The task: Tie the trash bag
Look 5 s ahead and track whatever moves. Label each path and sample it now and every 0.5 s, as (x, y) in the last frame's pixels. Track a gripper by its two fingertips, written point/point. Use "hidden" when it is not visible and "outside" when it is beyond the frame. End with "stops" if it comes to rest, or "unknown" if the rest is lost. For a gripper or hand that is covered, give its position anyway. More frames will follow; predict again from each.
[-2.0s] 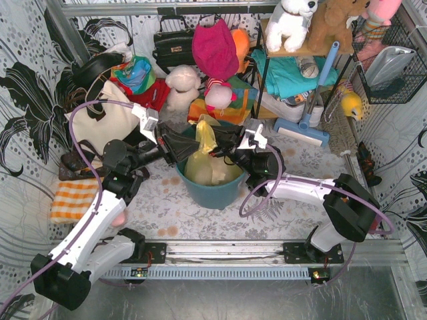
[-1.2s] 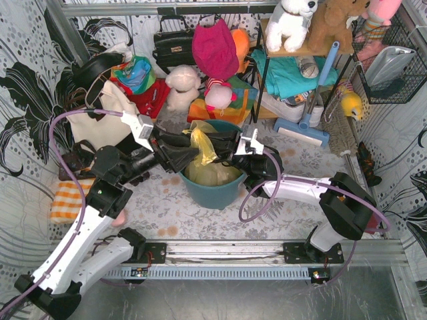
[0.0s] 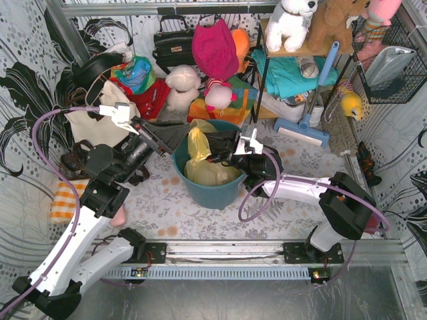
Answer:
robot's left gripper: (182, 121)/(189, 125) (188, 125)/(192, 127) (190, 126)/(190, 126) (189, 123)/(189, 123) (192, 121)/(192, 121) (192, 120)/(192, 120) (192, 120)/(192, 120) (191, 115)/(191, 115) (193, 115)/(193, 115) (194, 116)/(194, 116) (176, 110)/(187, 121)
robot's right gripper: (187, 132)/(187, 132) (187, 132)/(187, 132) (187, 132)/(187, 132) (189, 135)/(191, 132) (197, 146)/(203, 134) (198, 148)/(207, 130) (188, 148)/(193, 129) (198, 155)/(201, 143) (195, 133)/(201, 120) (192, 124)/(192, 123) (192, 122)/(192, 122)

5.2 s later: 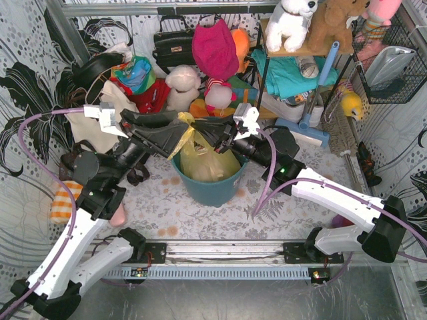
robot's left gripper: (177, 111)/(188, 123) (190, 117)/(200, 129) (193, 111)/(199, 119) (196, 107)/(200, 112) (199, 106)/(199, 106) (199, 102)/(199, 102) (200, 98)/(200, 98) (202, 102)/(202, 102) stops
robot's right gripper: (192, 122)/(192, 122) (192, 122)/(192, 122) (191, 122)/(191, 122) (191, 122)/(191, 122) (191, 123)/(191, 123) (197, 150)/(203, 125) (189, 162)/(188, 143) (179, 151)/(180, 137) (174, 146)/(174, 137) (171, 141)/(171, 141) (192, 152)/(192, 152)

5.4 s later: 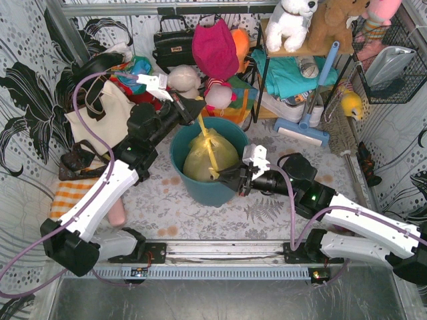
robot's left gripper: (203, 99)/(203, 99) (206, 105)/(206, 105) (204, 90)/(204, 90) (213, 101)/(213, 101) (216, 110)/(216, 110) (216, 93)/(216, 93) (211, 94)/(211, 94) (211, 75)/(211, 75) (209, 95)/(209, 95) (210, 84)/(210, 84) (218, 82)/(218, 82)
robot's right gripper: (210, 177)/(210, 177) (214, 206)/(214, 206) (216, 212)/(215, 204) (214, 201)/(214, 174) (195, 194)/(194, 172) (189, 172)/(189, 172) (201, 184)/(201, 184) (196, 165)/(196, 165) (203, 193)/(203, 193) (200, 164)/(200, 164) (194, 108)/(194, 108)

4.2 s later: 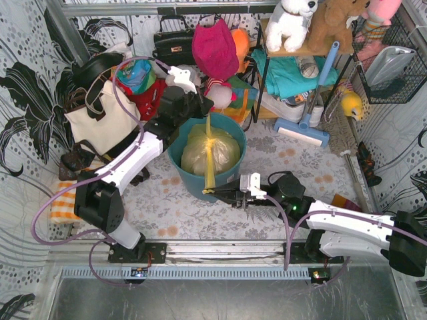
robot's left gripper: (210, 98)/(210, 98) (211, 81)/(211, 81) (218, 82)/(218, 82) (210, 89)/(218, 92) (179, 70)/(200, 74) (139, 99)/(164, 90) (126, 141)/(147, 128) (133, 149)/(155, 141) (135, 139)/(157, 133) (137, 150)/(159, 147) (139, 152)/(160, 150)
robot's right gripper: (204, 193)/(204, 193) (199, 155)/(199, 155) (193, 105)/(193, 105) (194, 120)/(198, 112) (210, 117)/(231, 91) (261, 100)/(288, 84) (301, 137)/(326, 136) (304, 156)/(327, 158) (297, 153)/(319, 154) stops

